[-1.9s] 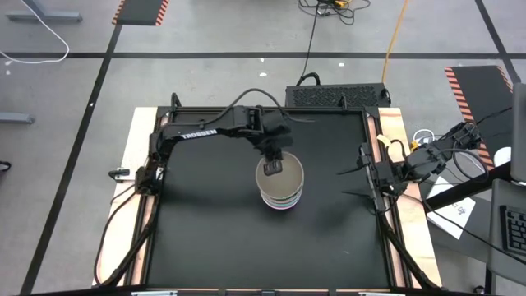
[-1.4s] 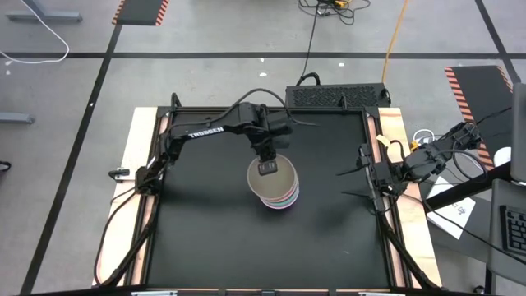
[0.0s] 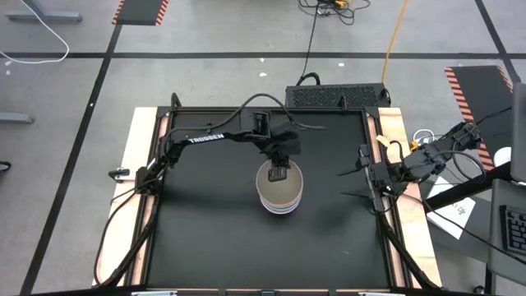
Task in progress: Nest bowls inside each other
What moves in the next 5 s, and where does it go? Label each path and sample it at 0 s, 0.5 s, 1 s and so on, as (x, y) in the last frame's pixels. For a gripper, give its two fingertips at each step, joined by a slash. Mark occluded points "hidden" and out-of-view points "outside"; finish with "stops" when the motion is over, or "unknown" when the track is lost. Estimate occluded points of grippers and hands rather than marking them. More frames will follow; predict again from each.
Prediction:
left gripper: (277, 164)/(278, 169) (277, 158)/(279, 171) (265, 141)/(270, 160) (240, 139)/(238, 160) (210, 143)/(215, 164) (209, 144)/(208, 166) (198, 162)/(195, 180) (198, 163)/(195, 181) (198, 164)/(196, 182) (199, 167)/(196, 184) (200, 168)/(196, 185)
right gripper: (336, 175)/(339, 193) (336, 176)/(339, 193) (325, 169)/(327, 187) (316, 155)/(316, 173) (315, 155)/(315, 171) (309, 159)/(309, 176) (300, 169)/(302, 186) (296, 163)/(300, 178) (291, 157)/(299, 170) (288, 159)/(295, 172) (290, 166)/(291, 172)

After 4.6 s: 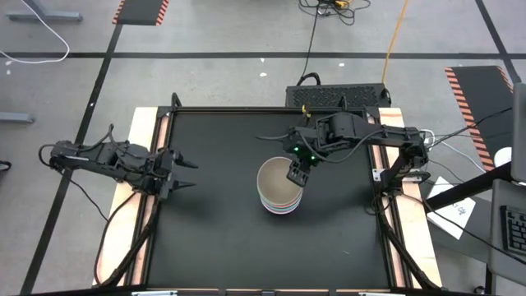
left gripper: (199, 168)/(196, 184) (200, 169)/(196, 185) (200, 170)/(196, 186) (201, 170)/(196, 187) (200, 172)/(196, 188) (201, 173)/(196, 189) (204, 169)/(200, 187) (210, 176)/(206, 194) (213, 177)/(208, 195) stops
right gripper: (288, 160)/(294, 173) (291, 167)/(290, 171) (293, 170)/(291, 174) (290, 171)/(289, 175) (288, 170)/(286, 177) (288, 153)/(284, 169) (288, 154)/(286, 169) (302, 156)/(301, 170) (314, 167)/(314, 179) (321, 171)/(320, 182) (321, 169)/(320, 181)

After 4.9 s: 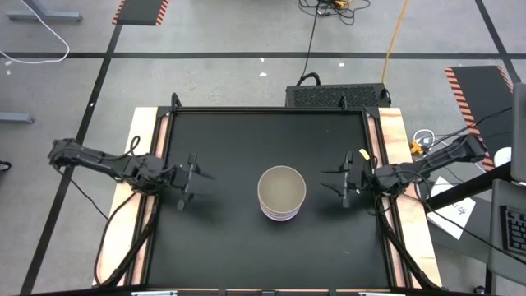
left gripper: (217, 179)/(211, 196) (217, 178)/(211, 194) (218, 168)/(215, 185) (223, 164)/(222, 181) (222, 154)/(223, 169) (222, 148)/(223, 160) (221, 156)/(221, 163) (215, 156)/(215, 161) (209, 157)/(209, 160) (206, 162)/(206, 164) (206, 175)/(206, 177)
right gripper: (321, 172)/(320, 183) (324, 160)/(321, 170) (321, 158)/(318, 168) (320, 152)/(317, 160) (319, 151)/(317, 160) (319, 151)/(317, 159) (319, 152)/(318, 158) (317, 152)/(317, 157) (316, 152)/(316, 155) stops

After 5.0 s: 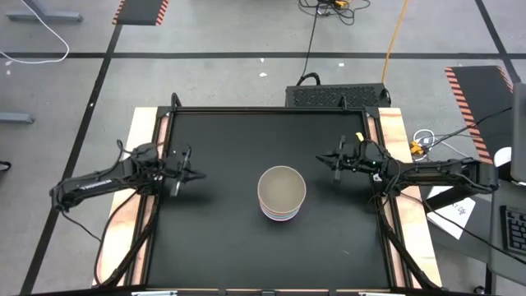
right gripper: (315, 155)/(315, 157) (316, 155)/(316, 157) (321, 156)/(321, 158) (328, 158)/(328, 160) stops

